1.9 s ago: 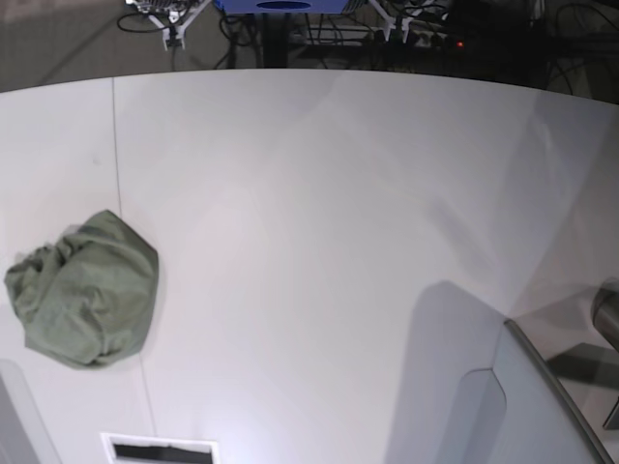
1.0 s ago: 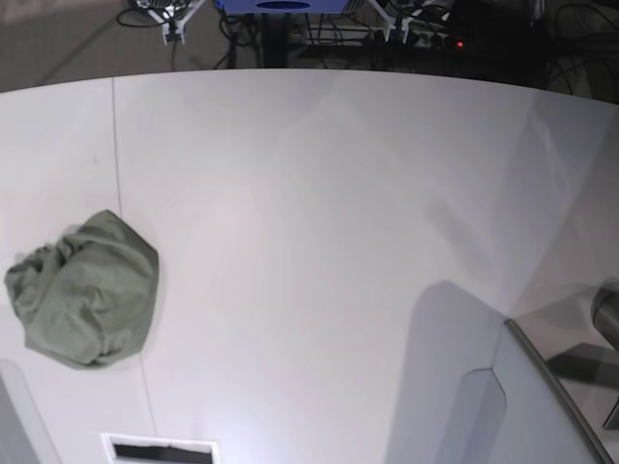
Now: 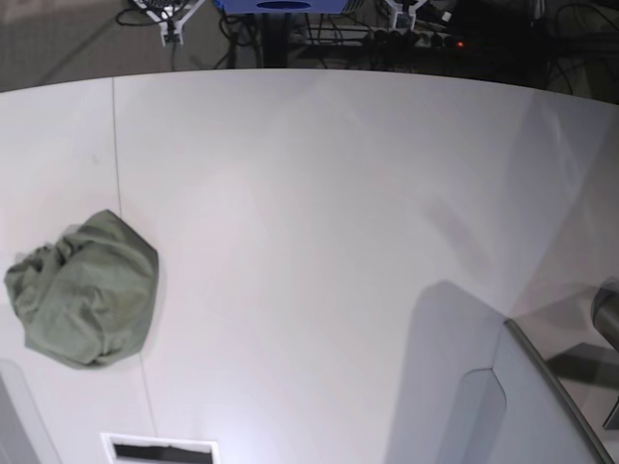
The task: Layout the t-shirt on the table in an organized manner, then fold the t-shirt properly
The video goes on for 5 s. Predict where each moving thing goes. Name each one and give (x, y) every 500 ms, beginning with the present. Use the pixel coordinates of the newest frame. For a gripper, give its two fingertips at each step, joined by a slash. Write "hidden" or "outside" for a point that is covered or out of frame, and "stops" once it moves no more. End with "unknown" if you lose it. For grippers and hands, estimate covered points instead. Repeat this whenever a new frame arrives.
robot's left gripper: (391, 5)/(390, 5) (409, 22)/(409, 22) (395, 142)/(395, 142) (368, 197)/(354, 193) (383, 211)/(369, 207) (382, 224)/(368, 220) stops
robot's right gripper: (188, 6)/(188, 6) (129, 29)/(128, 29) (63, 194)/(51, 191) (43, 303)/(6, 295) (55, 312)/(32, 304) (36, 317)/(35, 316) (185, 245)/(185, 245) (125, 286)/(89, 276) (106, 289)/(66, 279) (77, 291)/(46, 280) (57, 372)/(56, 372)

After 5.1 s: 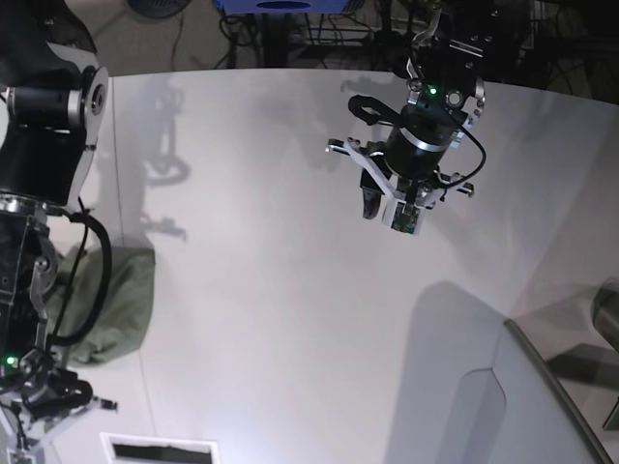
green t-shirt: (85, 303) (117, 314) (142, 306) (164, 294) (182, 284) (182, 284) (188, 289) (197, 296) (226, 296) (269, 292) (293, 289)
robot's left gripper: (384, 221)/(370, 218) (395, 231)/(382, 228) (443, 243)/(430, 241) (404, 242)/(394, 240) (425, 221)/(424, 221) (453, 189)/(453, 189) (453, 195)/(452, 195) (453, 196)/(452, 196) (455, 199)/(455, 199) (454, 201)/(453, 201) (461, 216)/(461, 216)
robot's right gripper: (68, 411)/(67, 410) (279, 428)/(277, 429) (384, 290)/(383, 291) (296, 379)/(248, 398) (197, 313)/(153, 310) (159, 304)/(120, 295) (158, 304)/(150, 302) (211, 400)/(210, 400) (362, 380)/(361, 381) (426, 357)/(382, 385) (275, 316)/(222, 314)

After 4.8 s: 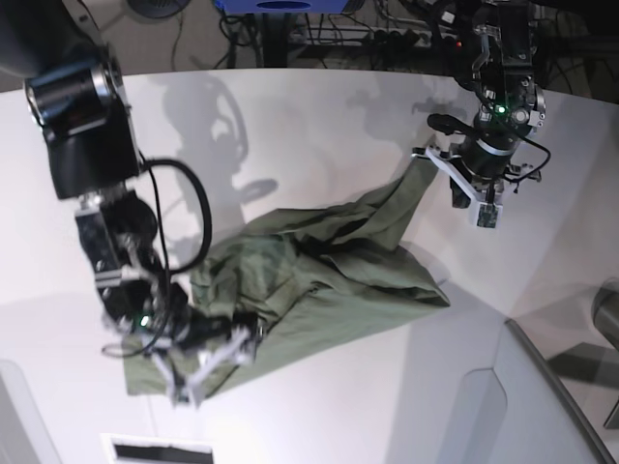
green t-shirt: (294, 289) (291, 290) (286, 290) (267, 288) (212, 277) (194, 274) (185, 274) (182, 277) (189, 290) (224, 294) (264, 293)
robot's left gripper: (459, 206)/(458, 206) (464, 215)/(463, 215) (496, 194)/(495, 194) (510, 185)/(509, 185) (507, 184)/(506, 184) (502, 188)/(502, 188) stops
robot's right gripper: (262, 355)/(214, 353) (243, 297)/(194, 291) (196, 308)/(193, 307) (101, 302)/(99, 301) (66, 276)/(55, 260) (223, 268)/(190, 256) (234, 263)/(201, 251) (214, 274)/(212, 273) (288, 384)/(286, 384) (364, 414)/(362, 415) (484, 335)/(432, 385)

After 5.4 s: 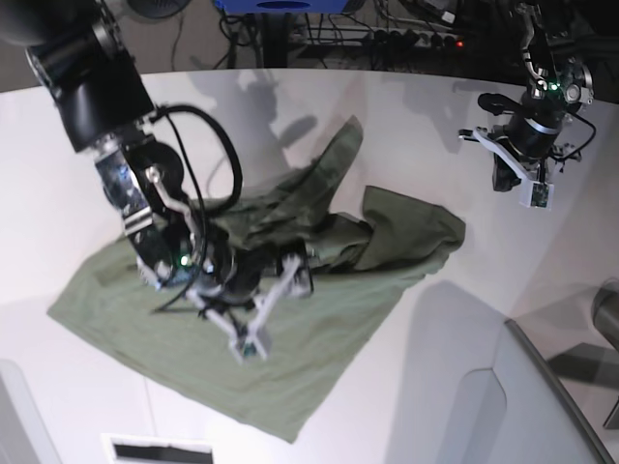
green t-shirt: (259, 295) (259, 295) (259, 295) (259, 295) (257, 293) (255, 276) (252, 263) stops
robot's left gripper: (502, 190)/(501, 190) (472, 211)/(471, 211) (476, 221)/(476, 221) (410, 255)/(410, 255) (448, 244)/(448, 244) (466, 233)/(466, 232) (474, 238)/(474, 238) (386, 279)/(386, 279) (365, 301)/(365, 301) (375, 374)/(375, 374) (397, 305)/(397, 305)
robot's right gripper: (314, 293)/(268, 303) (277, 258)/(227, 277) (300, 238)/(249, 255) (243, 235)/(243, 235) (212, 217)/(212, 217) (136, 196)/(136, 196) (118, 243)/(118, 243) (143, 249)/(142, 249) (130, 279)/(130, 279) (120, 342)/(120, 342) (156, 293)/(128, 298)

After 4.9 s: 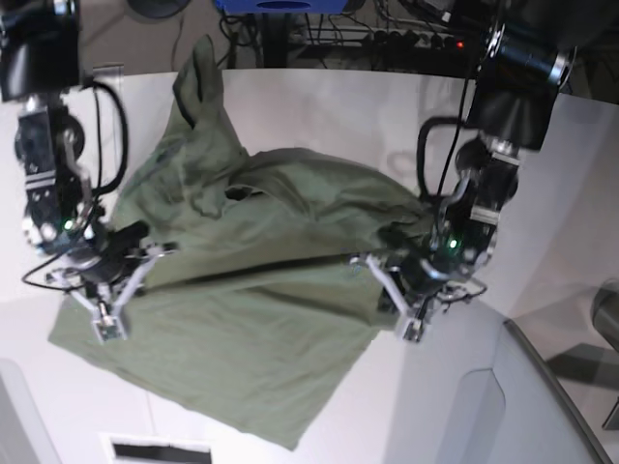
robot's left gripper: (384, 311)/(383, 311) (501, 244)/(500, 244) (511, 225)/(509, 225) (512, 225)/(510, 225) (511, 225)/(487, 223) (497, 244)/(472, 240) (385, 270)/(344, 228) (416, 282)/(370, 251) (428, 320)/(418, 267) (390, 294)/(380, 240) (381, 264)/(374, 209)
robot's right gripper: (143, 296)/(137, 297) (184, 215)/(147, 220) (207, 196)/(172, 201) (215, 184)/(181, 189) (203, 195)/(201, 196) (237, 191)/(235, 191) (223, 198)/(221, 198) (224, 192)/(222, 192) (224, 191)/(222, 192) (225, 193)/(223, 194) (213, 199)/(211, 199)

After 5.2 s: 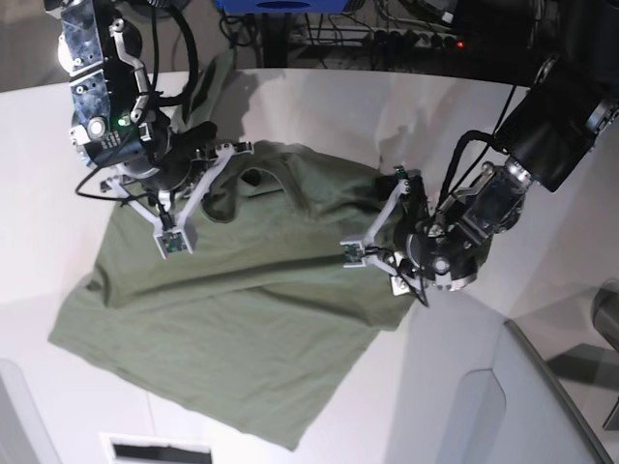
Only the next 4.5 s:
green t-shirt: (251, 265) (251, 265) (251, 265) (251, 265) (329, 299) (406, 334) (319, 332) (220, 331) (218, 323) (218, 326)
robot's left gripper: (386, 247)/(378, 195) (362, 252)/(357, 205) (367, 254)/(361, 213) (358, 228)/(356, 212) (413, 371)/(413, 368) outside outside outside/(249, 454) outside (313, 391)/(271, 351)
robot's right gripper: (214, 199)/(211, 199) (215, 199)/(212, 199) (214, 199)/(212, 200) (215, 199)/(212, 200) (254, 221)/(252, 222) (434, 200)/(432, 203) (233, 392)/(231, 393) (108, 338)/(105, 336) (155, 341)/(120, 321) (206, 282)/(168, 274)

